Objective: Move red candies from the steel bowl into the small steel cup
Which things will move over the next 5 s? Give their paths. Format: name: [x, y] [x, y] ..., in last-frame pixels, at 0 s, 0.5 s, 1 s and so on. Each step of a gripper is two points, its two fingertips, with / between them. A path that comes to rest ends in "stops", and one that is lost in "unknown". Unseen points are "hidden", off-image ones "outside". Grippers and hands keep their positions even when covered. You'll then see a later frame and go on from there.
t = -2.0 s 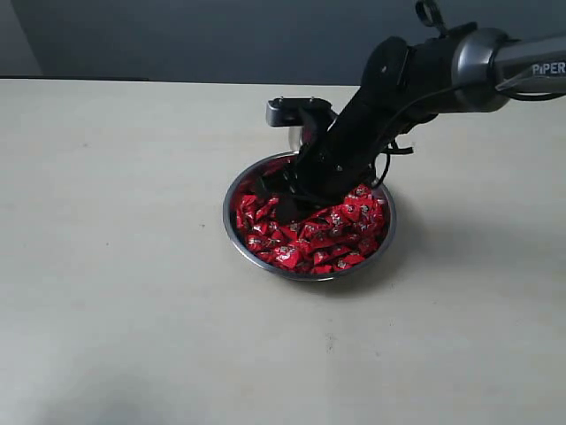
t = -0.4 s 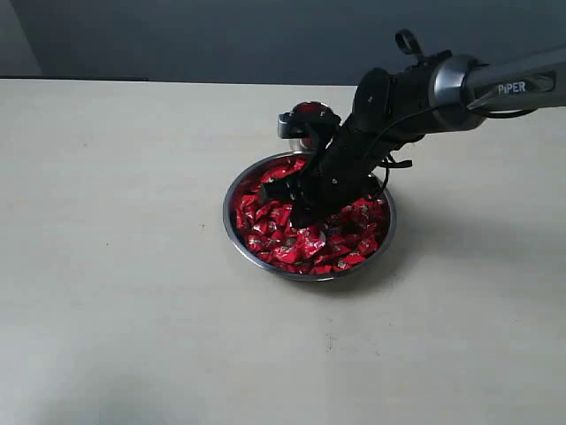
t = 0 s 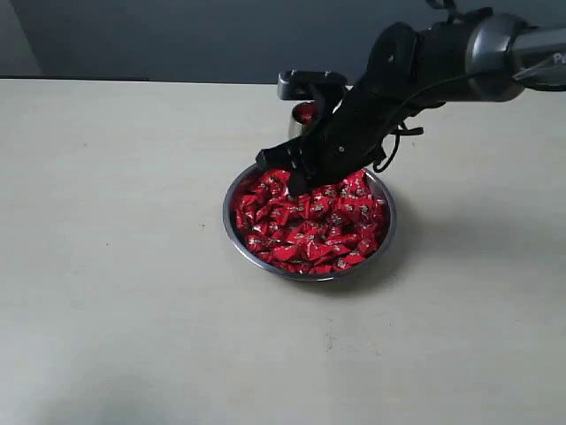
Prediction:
red wrapped candy: [279, 182] [271, 120] [328, 84] [324, 102] [320, 116] [320, 116] [320, 116] [320, 116] [320, 116] [320, 116] hidden
red wrapped candy: [285, 253] [285, 253] [285, 253] [285, 253] [285, 253] [285, 253] [285, 253] [285, 253] [285, 253] [284, 253] [277, 218]
robot's right gripper: [291, 194]/[292, 194] [276, 118]/[277, 118] [332, 79]/[333, 79] [319, 107]/[334, 109] [316, 73]/[339, 76] [320, 55]/[344, 58] [336, 63]/[363, 65] [312, 133]/[338, 130] [287, 231]/[315, 220] [276, 259]/[305, 245] [295, 253]/[295, 253]

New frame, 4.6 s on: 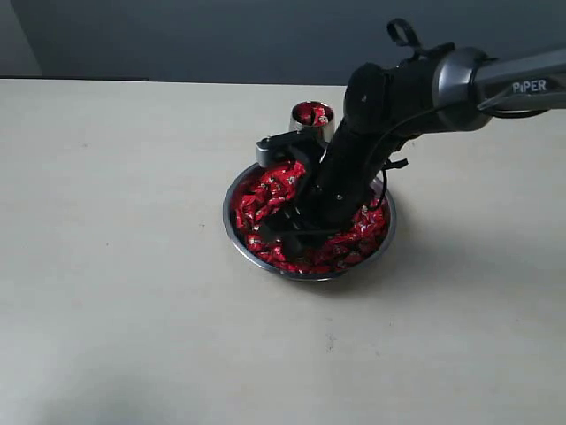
red wrapped candy: [283, 253] [276, 209] [275, 160] [301, 93] [310, 94] [310, 116] [310, 117] [310, 117] hidden [310, 117] [310, 117]
robot's right gripper: [283, 258]/[304, 248] [293, 242]/[293, 242] [273, 158]/[273, 157] [306, 96]/[307, 96] [314, 94]/[315, 94] [304, 105]/[324, 105] [304, 74]/[325, 74] [272, 73]/[294, 76] [260, 152]/[283, 150] [277, 203]/[303, 197] [255, 233]/[281, 229]

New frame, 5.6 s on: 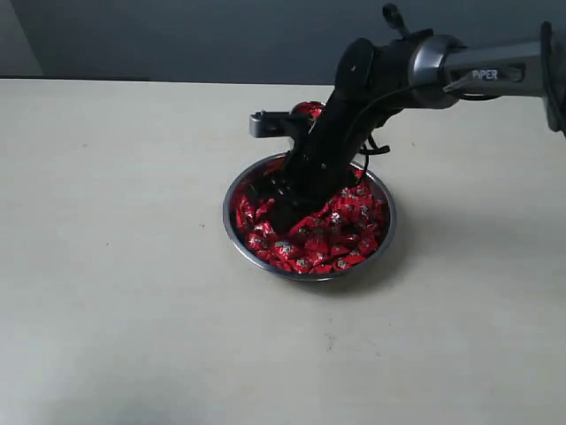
red wrapped candy: [270, 229] [282, 135] [303, 112] [307, 112] stops
robot's right gripper: [275, 231]/[275, 231] [275, 147]/[275, 147] [311, 103]/[313, 103] [300, 99]/[319, 100] [299, 94]/[318, 95] [310, 70]/[310, 70] [296, 152]/[296, 152] [303, 213]/[303, 213] [282, 248]/[282, 248] [270, 250]/[293, 242] [273, 239]/[297, 231]

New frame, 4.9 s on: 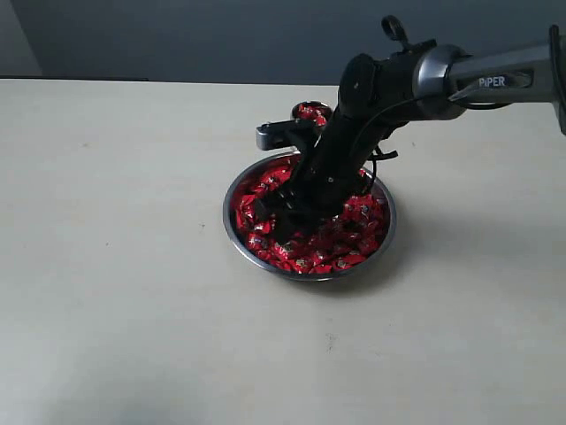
red wrapped candy: [287, 250] [287, 250] [287, 250] [287, 250] [286, 251] [284, 214] [284, 165] [302, 101] [309, 104] [308, 111] [308, 111]
robot's right gripper: [275, 240]/[299, 231] [275, 241]/[295, 235] [285, 236]/[285, 236] [284, 231]/[289, 229] [278, 253]/[306, 244] [295, 252]/[296, 252] [286, 192]/[286, 192] [311, 84]/[312, 84] [319, 111]/[323, 111] [310, 79]/[333, 81] [312, 55]/[336, 58]

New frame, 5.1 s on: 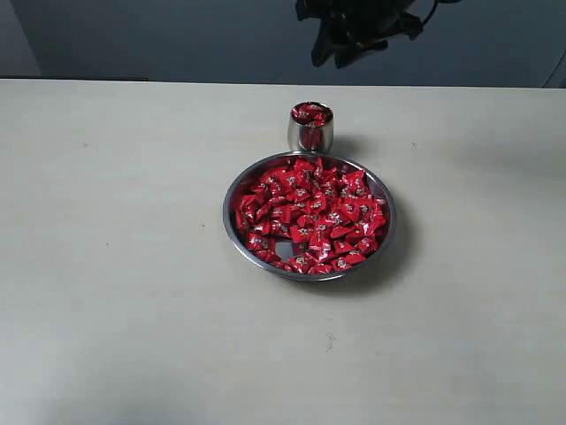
red wrapped candy: [334, 219] [334, 219] [334, 219] [332, 223] [325, 233] [324, 214] [324, 117] [311, 95] [316, 98] [319, 103] [314, 113]
robot's right gripper: [313, 60]/[337, 63] [327, 144]/[327, 144] [340, 201]/[340, 200] [313, 206]/[342, 195] [307, 223]/[332, 216] [315, 214]/[315, 214] [326, 84]/[326, 84] [308, 77]/[309, 77] [331, 78]/[332, 78] [320, 89]/[320, 89] [316, 103]/[316, 103]

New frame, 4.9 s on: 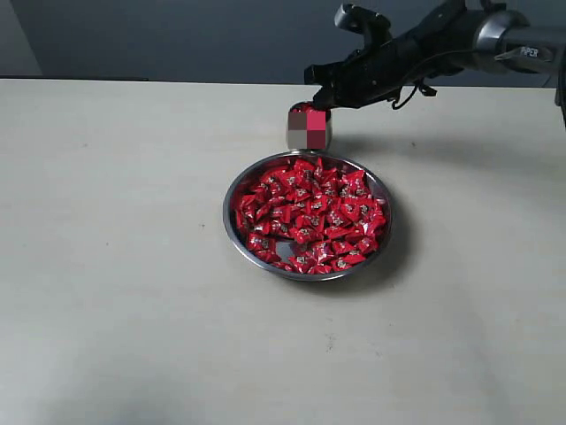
robot's right gripper: [317, 104]/[317, 104] [304, 102]/[322, 105] [316, 68]/[337, 70] [344, 76]/[350, 77] [384, 44]/[384, 44] [458, 65]/[458, 65] outside outside outside outside outside

